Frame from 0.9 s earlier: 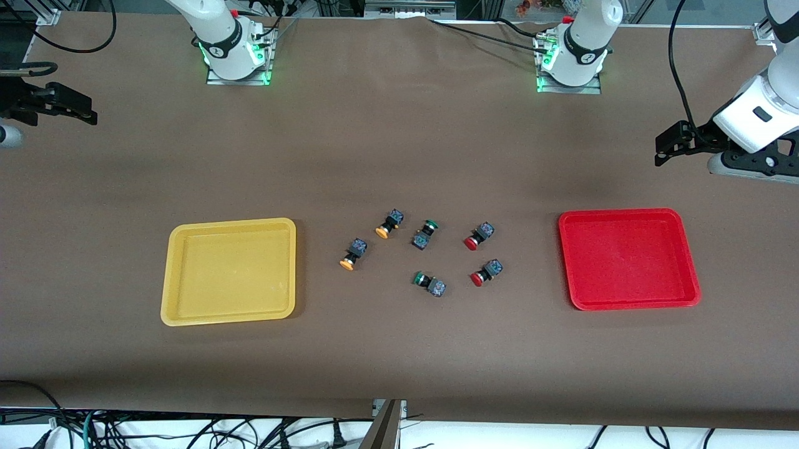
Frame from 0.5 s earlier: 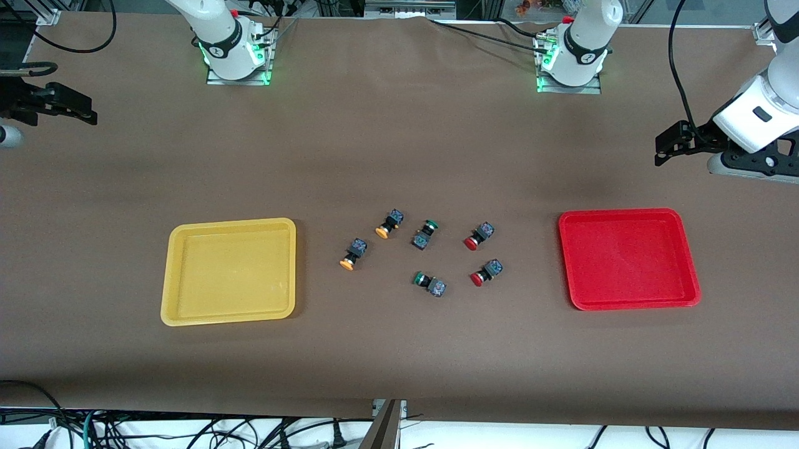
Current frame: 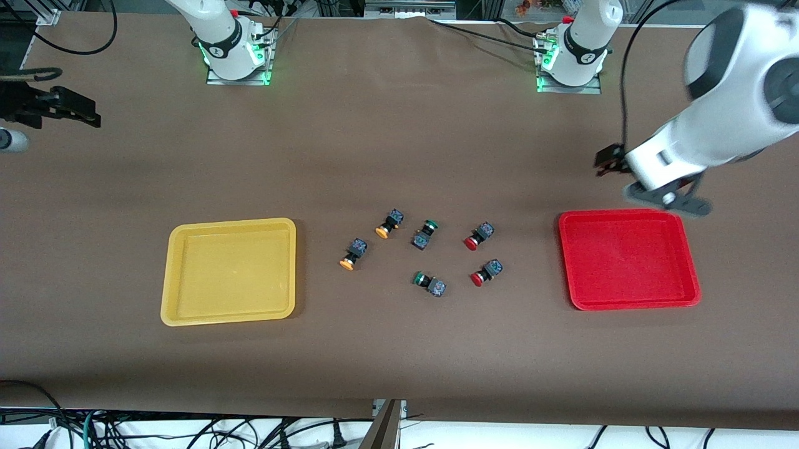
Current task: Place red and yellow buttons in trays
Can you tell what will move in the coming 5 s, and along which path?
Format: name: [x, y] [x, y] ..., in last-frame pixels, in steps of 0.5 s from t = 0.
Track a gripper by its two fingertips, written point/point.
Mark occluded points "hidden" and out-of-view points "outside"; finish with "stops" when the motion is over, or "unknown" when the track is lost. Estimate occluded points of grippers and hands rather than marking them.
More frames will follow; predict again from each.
yellow push button: [353, 254] [353, 254] [353, 254] [353, 254] [350, 255] [308, 258] [266, 261] [227, 264] hidden hidden [200, 261]
red push button: [486, 272] [486, 272] hidden hidden hidden hidden hidden hidden hidden [591, 252] [591, 252]
robot's left gripper: [601, 172]/[645, 184] [518, 249]/[549, 271] [476, 265]/[498, 291] [478, 267]/[493, 285] [506, 265]/[516, 276] [581, 252]/[593, 263] [593, 249]/[603, 259] [569, 237]/[593, 263] [483, 217]/[508, 241] [461, 217]/[484, 239] [475, 228]/[488, 240]
robot's right gripper: [43, 124]/[97, 123] [120, 194]/[164, 191] [250, 235]/[286, 247] [314, 249]/[342, 266] [334, 246]/[362, 263] [346, 252]/[360, 260] [301, 262]/[315, 266] [217, 264]/[232, 265] [189, 258]/[207, 261] [240, 251]/[273, 260] [334, 224]/[362, 242]

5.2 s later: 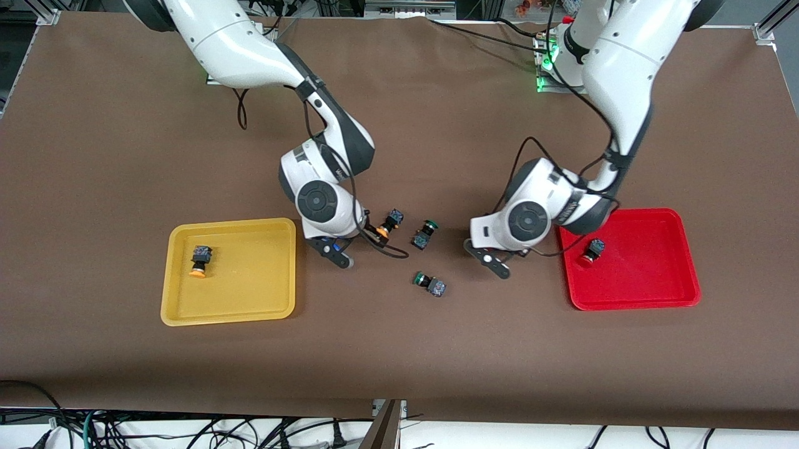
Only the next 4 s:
yellow push button: [390, 223] [390, 223] [385, 229] [342, 255] [255, 260] stops
robot's left gripper: [494, 232]/[506, 242] [584, 230]/[598, 240] [644, 241]/[658, 251] [630, 247]/[645, 259] [630, 233]/[663, 257] [655, 204]/[703, 227] [668, 189]/[716, 202] [669, 172]/[720, 176] [667, 171]/[717, 175]
robot's right gripper: [352, 220]/[379, 239] [377, 213]/[403, 231] [386, 216]/[401, 225] [341, 243]/[354, 249] [252, 255]/[267, 257] [232, 254]/[258, 256] [168, 222]/[210, 222] [96, 141]/[148, 141] [63, 102]/[119, 104]

